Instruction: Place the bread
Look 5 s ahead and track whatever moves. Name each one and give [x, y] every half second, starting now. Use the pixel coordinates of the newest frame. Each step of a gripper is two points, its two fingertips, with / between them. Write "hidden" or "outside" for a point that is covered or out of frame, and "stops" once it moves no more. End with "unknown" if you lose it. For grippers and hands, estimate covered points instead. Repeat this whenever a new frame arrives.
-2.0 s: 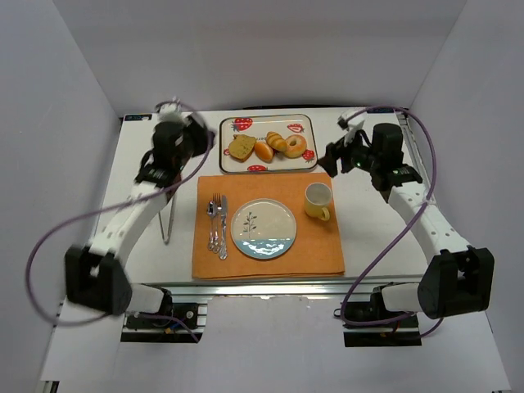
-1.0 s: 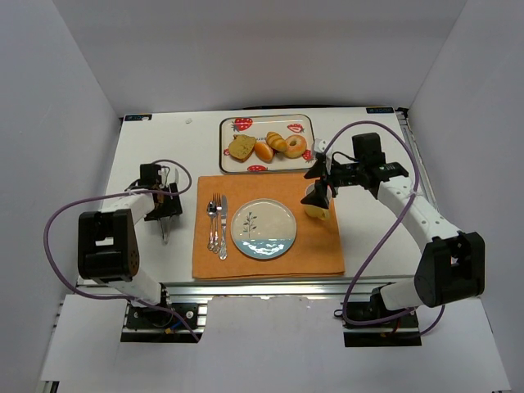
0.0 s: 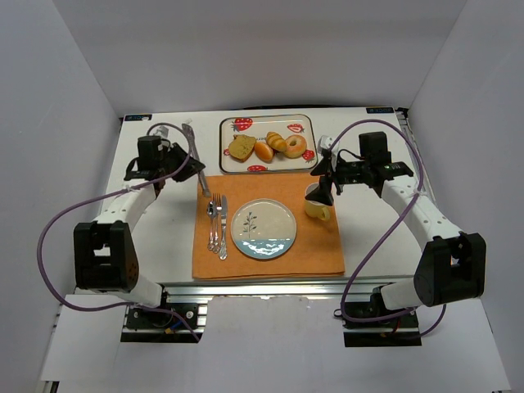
metal tongs: [196, 159] [213, 157] [217, 164] [220, 165] [223, 163] [223, 163] [224, 162] [222, 164] [226, 198] [230, 229] [234, 234]
slice of bread: [242, 147] [242, 147] [242, 147] [242, 147] [243, 145] [244, 145] [243, 143] [244, 143] [255, 173] [266, 200] [270, 217]
robot's left gripper: [201, 168]/[203, 166] [215, 166]/[219, 161] [216, 173]/[221, 167] [218, 175]/[224, 168] [222, 172]/[227, 166] [223, 170]/[228, 163] [225, 173]/[228, 168] [223, 163]/[225, 161] [225, 202]/[227, 199] [229, 235]/[231, 233] [231, 248]/[237, 243]

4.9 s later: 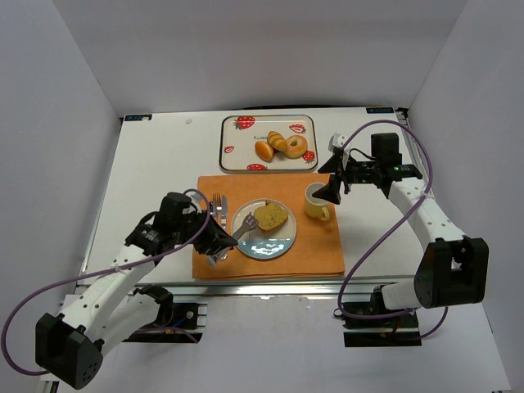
metal tongs: [234, 238] [233, 224] [236, 196] [244, 163] [249, 156] [250, 157] [250, 159] [251, 160] [254, 158] [254, 158] [247, 164]
robot's left gripper: [234, 245]/[237, 243] [226, 246]/[235, 238] [236, 201]/[243, 194] [242, 169]/[248, 162] [247, 165]/[253, 157] [245, 166]/[253, 158] [245, 172]/[253, 164] [248, 171]/[256, 162] [250, 169]/[258, 160] [253, 167]/[258, 161] [244, 175]/[249, 169]

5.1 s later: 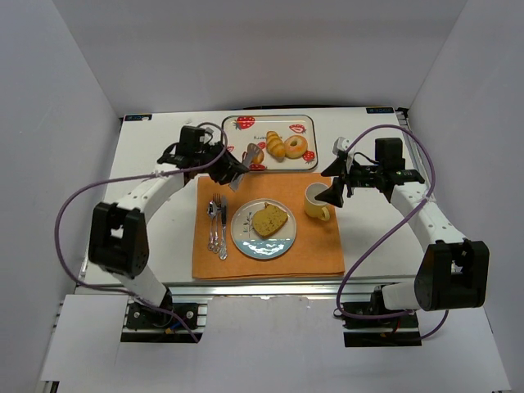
metal tongs: [245, 165] [230, 206] [225, 233] [230, 233] [231, 235] [229, 237] [227, 235] [226, 220] [212, 194] [170, 194] [163, 199]
oval bread roll: [255, 155] [245, 192] [240, 222] [245, 225] [247, 231] stops
robot's left gripper: [243, 177]/[248, 171] [225, 216]/[232, 210] [221, 243]/[228, 237] [225, 243]/[234, 237] [223, 244]/[235, 236] [220, 247]/[232, 239] [219, 244]/[231, 235] [224, 230]/[227, 227] [212, 197]/[216, 196] [163, 204]/[166, 204] [150, 207]/[171, 204]
robot's right gripper: [315, 196]/[321, 174] [315, 196]/[321, 174] [315, 196]/[320, 174] [315, 196]/[320, 174] [315, 196]/[320, 174] [314, 196]/[320, 174] [314, 196]/[320, 174] [314, 196]/[320, 174] [314, 196]/[320, 174] [315, 193]/[321, 170] [315, 182]/[331, 164]

